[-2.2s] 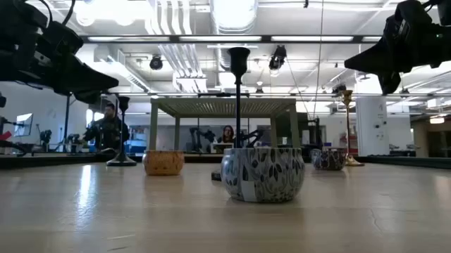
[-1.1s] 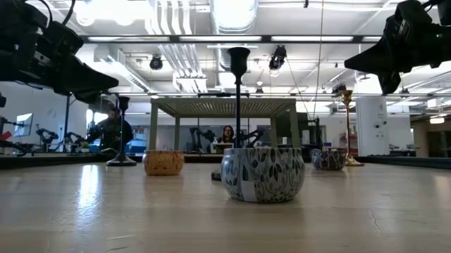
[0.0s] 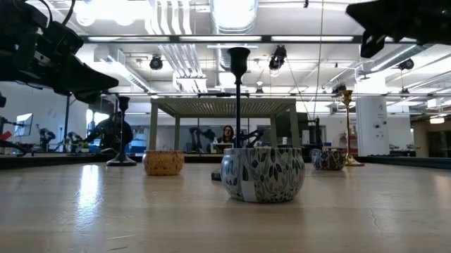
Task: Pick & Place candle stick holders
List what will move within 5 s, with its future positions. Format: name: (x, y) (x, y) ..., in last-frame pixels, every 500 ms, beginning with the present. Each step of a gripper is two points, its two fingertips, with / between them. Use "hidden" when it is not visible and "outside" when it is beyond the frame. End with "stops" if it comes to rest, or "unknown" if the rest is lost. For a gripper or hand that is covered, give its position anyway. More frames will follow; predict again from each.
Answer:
gold candlestick holder: (349, 130) (349, 130) (349, 130) (349, 130) (349, 130) (349, 130) (349, 130) (349, 130) (344, 129) (332, 115) (324, 79)
robot's left gripper: (112, 91)/(110, 90) (115, 92)/(114, 91) (118, 90)/(117, 90) (121, 86)/(121, 85) (125, 65)/(125, 64) (126, 60)/(125, 59) stops
robot's right gripper: (343, 13)/(343, 13) outside (337, 43)/(338, 48) (358, 84)/(360, 85) (359, 103)/(361, 103) (356, 106)/(366, 107) (348, 109)/(358, 109) (340, 115)/(348, 115) (330, 121)/(337, 121) (325, 114)/(325, 114) (321, 77)/(321, 77)

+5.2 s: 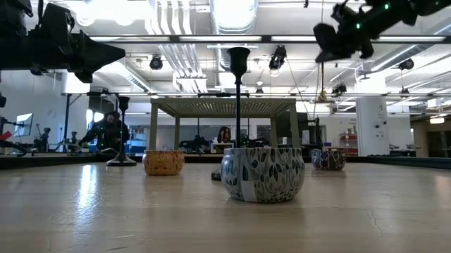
gold candlestick holder: (322, 67) (303, 48) (282, 45) (267, 53) (257, 60) (254, 69) (255, 74) stops
robot's right gripper: (316, 60)/(316, 60) (297, 36)/(297, 37) (274, 38)/(274, 39) (257, 46)/(258, 47) (251, 54)/(251, 54) (248, 65)/(248, 65) (249, 70)/(249, 71) (251, 75)/(251, 76) (251, 75)/(251, 76) (249, 73)/(253, 76) (248, 72)/(255, 77)

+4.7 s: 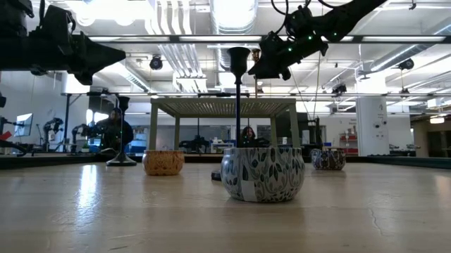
robot's left gripper: (126, 63)/(125, 62) (126, 63)/(125, 62) (126, 63)/(125, 62) (126, 62)/(126, 61) (125, 40)/(125, 39) (58, 56)/(58, 55) outside outside outside outside outside
robot's right gripper: (248, 72)/(254, 77) (252, 75)/(259, 80) (275, 60)/(281, 65) (310, 13)/(310, 25) outside/(321, 14) outside/(310, 17) outside/(307, 19) outside/(299, 9) outside/(292, 10) outside/(288, 6) outside/(288, 6)

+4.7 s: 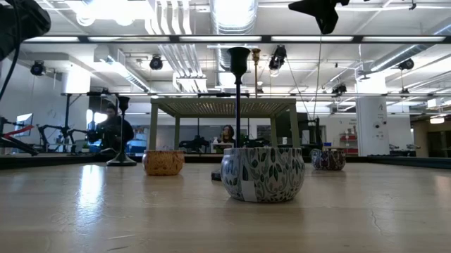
gold candlestick holder: hidden hidden hidden hidden hidden hidden (85, 15) (146, 23) (189, 38) (211, 57) (218, 65)
robot's left gripper: outside outside outside outside outside outside outside outside (195, 24)/(195, 23) (217, 45)/(218, 45) (222, 64)/(223, 64)
robot's right gripper: outside/(288, 6) outside/(288, 6) outside outside outside outside outside outside outside/(288, 8) (292, 24)/(297, 31) (297, 35)/(304, 40)

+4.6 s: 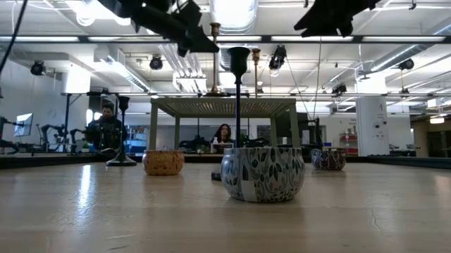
gold candlestick holder: (215, 61) (218, 66) (222, 71) (225, 76) stops
robot's left gripper: (219, 51)/(219, 51) (223, 67)/(223, 66) (230, 72)/(230, 72) (229, 74)/(230, 73) (227, 74)/(227, 74) (227, 76)/(228, 75) (226, 75)/(230, 72) (212, 66)/(217, 63) (187, 36)/(189, 28) (183, 27)/(182, 13) (183, 30)/(181, 14)
robot's right gripper: (295, 30)/(301, 36) (297, 35)/(304, 40) (297, 35)/(304, 40) (297, 35)/(304, 40) (297, 35)/(304, 40) (297, 35)/(304, 40) (297, 35)/(304, 40) (298, 34)/(305, 39) (321, 35)/(321, 44) (384, 43)/(380, 59) (440, 66)/(435, 77)

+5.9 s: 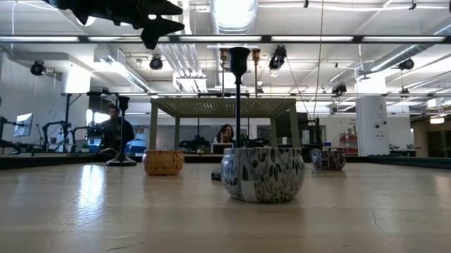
gold candlestick holder: hidden hidden hidden hidden (224, 158) (205, 158) (190, 158) stops
black candlestick holder: (238, 115) (238, 115) (238, 115) (238, 115) (153, 121) (162, 123) (168, 124) stops
orange patterned candle tin: (163, 162) (163, 162) (163, 162) (163, 162) (119, 161) hidden hidden hidden hidden hidden hidden
robot's left gripper: (184, 24)/(181, 10) (184, 24)/(181, 9) (184, 24)/(181, 9) (184, 24)/(181, 9) (184, 23)/(181, 9) (184, 25)/(181, 10) (167, 30)/(162, 13) (158, 30)/(143, 12) (171, 56)/(154, 41) (171, 81)/(149, 68) (173, 122)/(150, 112)
robot's right gripper: outside outside outside outside outside outside (422, 48)/(422, 48) (344, 39)/(344, 39) (341, 48)/(341, 48) stops

